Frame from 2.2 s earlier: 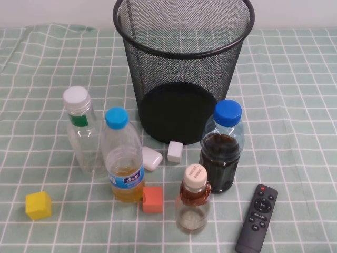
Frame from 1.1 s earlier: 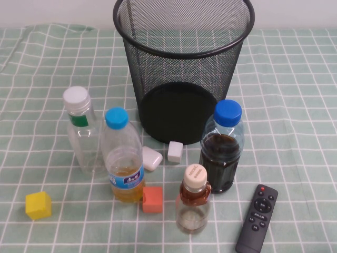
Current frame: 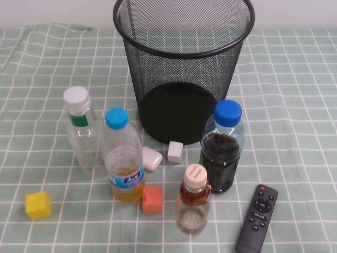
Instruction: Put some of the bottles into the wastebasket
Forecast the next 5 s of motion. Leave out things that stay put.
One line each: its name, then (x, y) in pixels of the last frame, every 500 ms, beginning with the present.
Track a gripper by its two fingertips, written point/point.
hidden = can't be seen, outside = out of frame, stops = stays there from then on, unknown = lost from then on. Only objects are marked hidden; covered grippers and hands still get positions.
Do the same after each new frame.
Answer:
small clear bottle with beige cap and brown neck label: (193, 201) (193, 201) (193, 201) (193, 201) (193, 201) (193, 201) (194, 196) (194, 190) (195, 184) (197, 155) (199, 120)
right gripper: outside outside (306, 166)/(310, 156) (233, 198)/(253, 174) (196, 199)/(228, 169) (183, 184)/(219, 159) (178, 171)/(212, 153) (175, 160)/(207, 148) (171, 149)/(201, 143) (171, 114)/(199, 107) (171, 72)/(197, 62)

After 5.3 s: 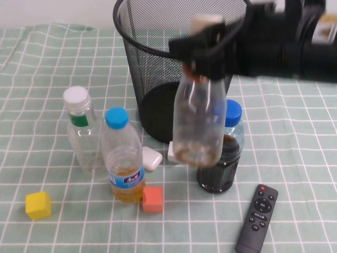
small clear bottle with beige cap and brown neck label: (201, 99) (198, 90) (196, 82) (175, 66) (191, 104) (172, 104) stops
right gripper: (171, 46)/(196, 36) (168, 30)/(192, 21) (166, 13)/(188, 6) (173, 0)/(191, 0) outside outside outside outside outside outside outside

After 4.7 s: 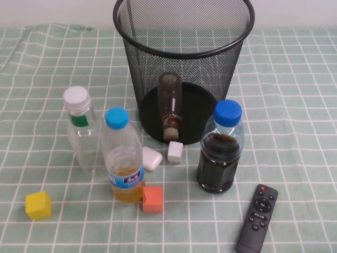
clear bottle with white cap and green neck label: (86, 134) (86, 134) (86, 134) (86, 134) (86, 134) (86, 134) (86, 134) (86, 134) (79, 128) (66, 107) (50, 59)
left gripper: outside outside outside (43, 138)/(47, 142) (59, 113)/(65, 118) (52, 81)/(82, 90) (53, 78)/(96, 92) (69, 93)/(103, 107) (65, 89)/(96, 101) (52, 62)/(85, 75) (43, 19)/(77, 24)

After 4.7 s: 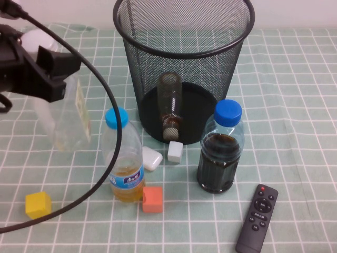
clear bottle with white cap and green neck label: (60, 95) (44, 36) (118, 17) (180, 7) (180, 45) (210, 78) (185, 85) (180, 90) stops
left gripper: (46, 46)/(81, 60) (41, 0)/(74, 0) outside outside (180, 7)/(206, 15) outside outside outside outside outside outside

